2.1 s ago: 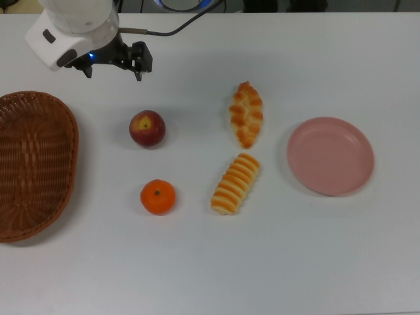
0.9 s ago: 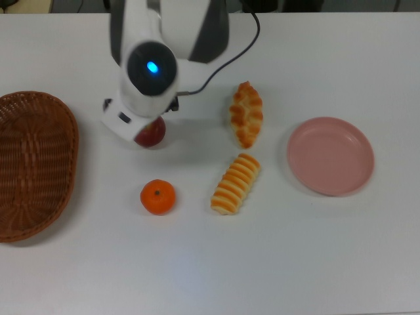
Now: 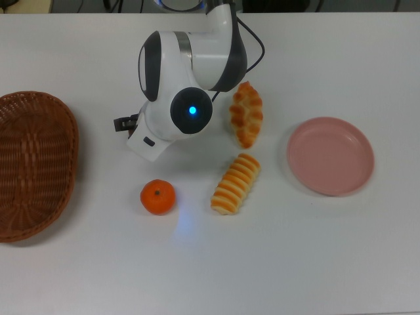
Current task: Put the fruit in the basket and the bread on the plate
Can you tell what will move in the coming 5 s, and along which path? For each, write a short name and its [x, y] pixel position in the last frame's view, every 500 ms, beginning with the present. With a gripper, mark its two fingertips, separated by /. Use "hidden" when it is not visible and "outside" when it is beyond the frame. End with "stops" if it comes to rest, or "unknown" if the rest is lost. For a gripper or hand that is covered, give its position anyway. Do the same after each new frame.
red apple: [146, 129] [103, 127] [27, 168] [23, 200] [8, 195] [18, 166] [37, 145] [39, 141] [38, 140] hidden [38, 140]
orange: [158, 197] [158, 197] [158, 197] [158, 197] [158, 197] [158, 197] [158, 197] [159, 196] [144, 195] [80, 186] [22, 196]
gripper: [127, 125]/[159, 121] [84, 119]/[123, 121] [8, 165]/[49, 173] [8, 190]/[48, 198] outside/[27, 191] [72, 181]/[118, 184] [139, 188]/[181, 185] [141, 192]/[180, 188] [140, 193]/[172, 190] [83, 183]/[118, 189] [9, 183]/[43, 195]

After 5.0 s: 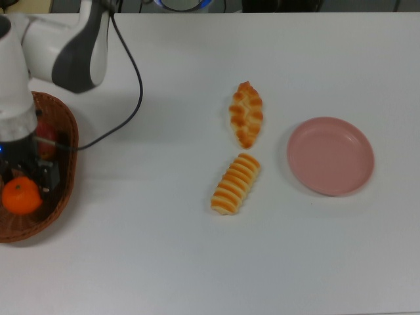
ridged bread roll: [236, 184] [236, 184] [236, 184] [236, 184] [236, 184] [232, 186] [227, 188] [231, 190] [236, 192] stops
gripper: [9, 183]/[43, 195] [2, 183]/[38, 196] [12, 178]/[55, 191] [144, 177]/[188, 181] [220, 175]/[261, 171] [211, 176]/[246, 172] [220, 177]/[235, 175] [207, 178]/[207, 178] [175, 177]/[179, 177] [213, 173]/[242, 170] [224, 174]/[260, 168]

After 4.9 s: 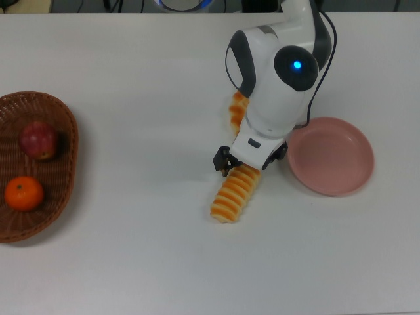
ridged bread roll: [236, 192] [236, 192] [232, 194] [192, 198] [47, 177] [16, 166] [136, 175] [279, 168] [333, 151] [334, 147] [333, 147]
gripper: [225, 174]/[261, 168] [226, 175]/[257, 170] [234, 175]/[247, 173] [203, 179]/[211, 179] [81, 164]/[90, 167] [38, 152]/[47, 156] [160, 173]/[170, 175] [298, 153]/[307, 151] [342, 132]/[348, 130] [320, 121]/[342, 115] [256, 105]/[290, 98]

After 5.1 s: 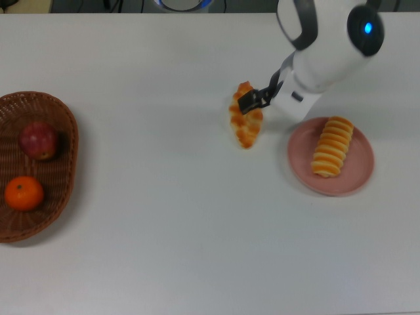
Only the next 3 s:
braided bread: [246, 115] [246, 115] [238, 116] [241, 120] [280, 130] [320, 142] [320, 146]
gripper: [245, 110]/[279, 104] [228, 123]/[258, 116] [230, 124]/[246, 120] [233, 126]/[240, 124] [282, 139]/[290, 137] [324, 146]/[331, 143] [310, 148]/[330, 142]

